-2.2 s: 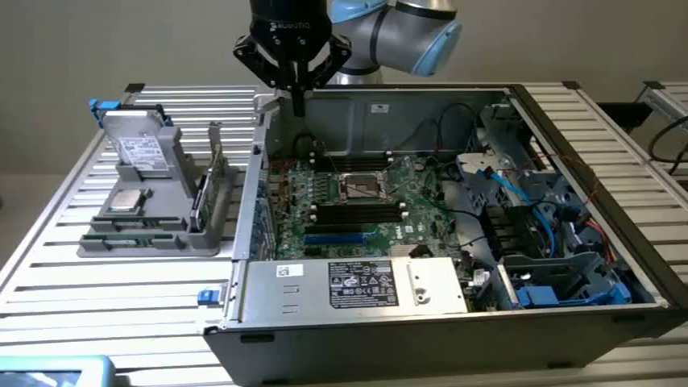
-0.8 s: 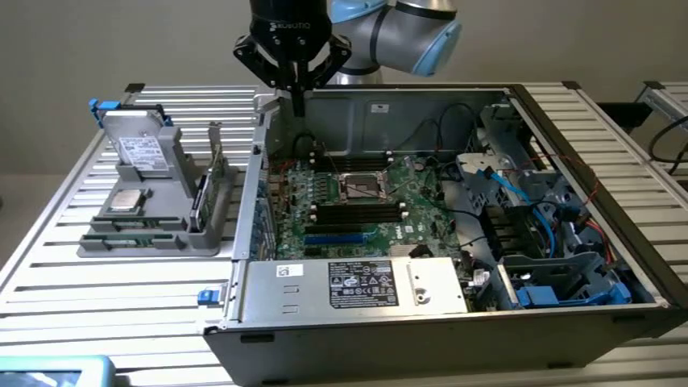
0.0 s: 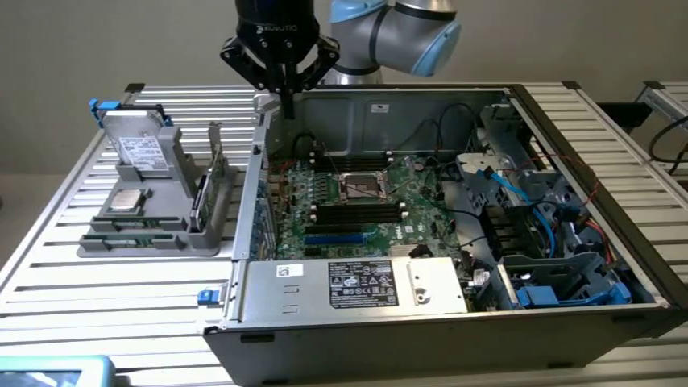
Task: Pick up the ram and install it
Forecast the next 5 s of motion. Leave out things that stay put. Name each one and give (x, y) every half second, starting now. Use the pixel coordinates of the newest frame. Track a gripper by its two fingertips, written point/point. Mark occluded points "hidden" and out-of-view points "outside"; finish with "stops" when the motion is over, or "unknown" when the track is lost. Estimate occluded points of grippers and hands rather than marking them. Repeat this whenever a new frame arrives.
gripper: (291, 115)/(291, 115) (275, 116)/(275, 116) (257, 118)/(256, 118) (239, 119)/(238, 119) (221, 122)/(220, 122) (203, 125)/(202, 125) (186, 130)/(185, 130) (169, 137)/(169, 137) (153, 144)/(153, 144) (142, 147)/(142, 147) (129, 149)/(128, 149)

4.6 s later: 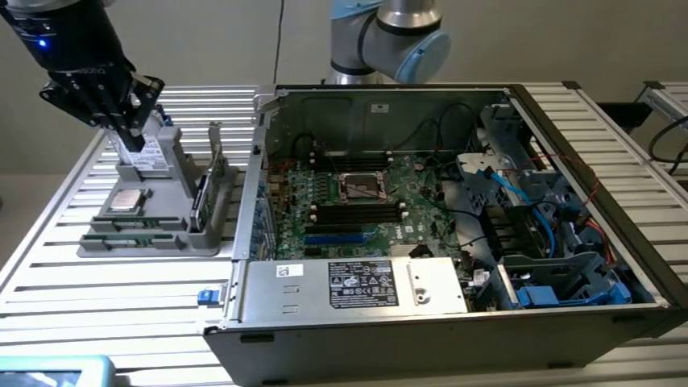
gripper: (139, 147)/(139, 147) (126, 149)/(126, 149) (114, 151)/(114, 151) (105, 153)/(105, 153) stops

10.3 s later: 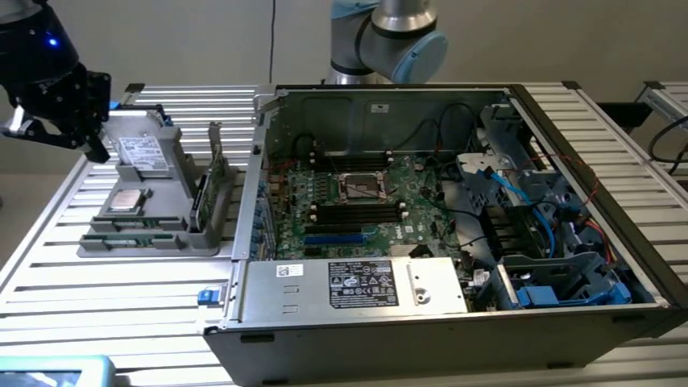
gripper: (101, 160)/(100, 160) (101, 160)/(101, 161) (101, 161)/(101, 161) (101, 161)/(100, 162) (101, 161)/(100, 162) (106, 160)/(99, 171) (110, 163)/(101, 177) (110, 169)/(103, 183) (111, 175)/(104, 189) (113, 180)/(107, 194) (114, 184)/(108, 198)

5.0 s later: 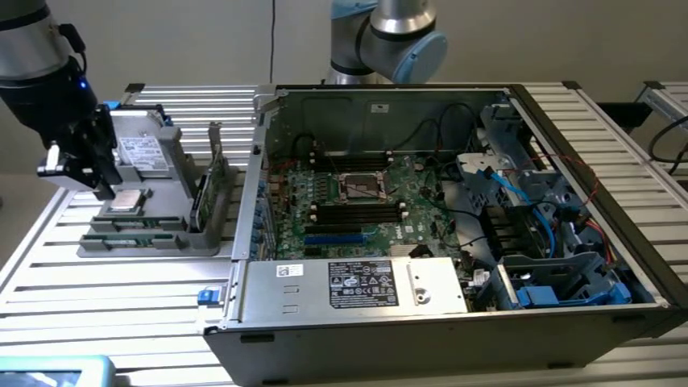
gripper: (114, 184)/(108, 198) (116, 187)/(110, 202) (120, 191)/(113, 205) (122, 195)/(116, 209) (125, 200)/(119, 214) (127, 205)/(121, 219) (129, 210)/(123, 224) (131, 214)/(126, 228) (133, 219)/(128, 234) (136, 223)/(130, 237) (138, 227)/(133, 241)

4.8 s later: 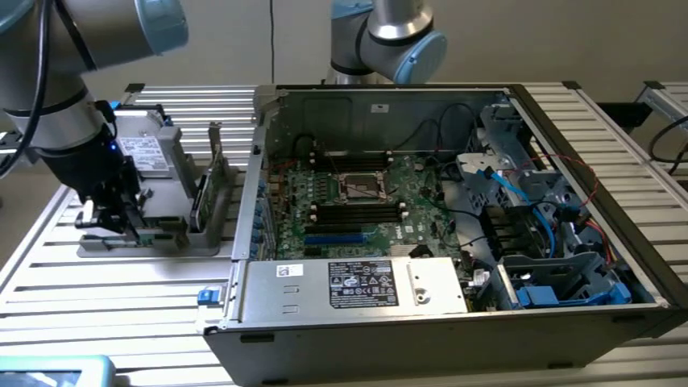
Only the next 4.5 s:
green RAM stick: (129, 241) (129, 241) (129, 241) (129, 241) (126, 236) (123, 231) (120, 226) (115, 220) (108, 212) (108, 201)
gripper: (137, 225)/(132, 239) (139, 229)/(134, 243) (142, 231)/(137, 245) (143, 231)/(138, 245) (142, 233)/(138, 245) (139, 235)/(138, 238) (133, 227)/(132, 229) (127, 219)/(126, 220) (120, 209)/(119, 211) (119, 199)/(118, 200)

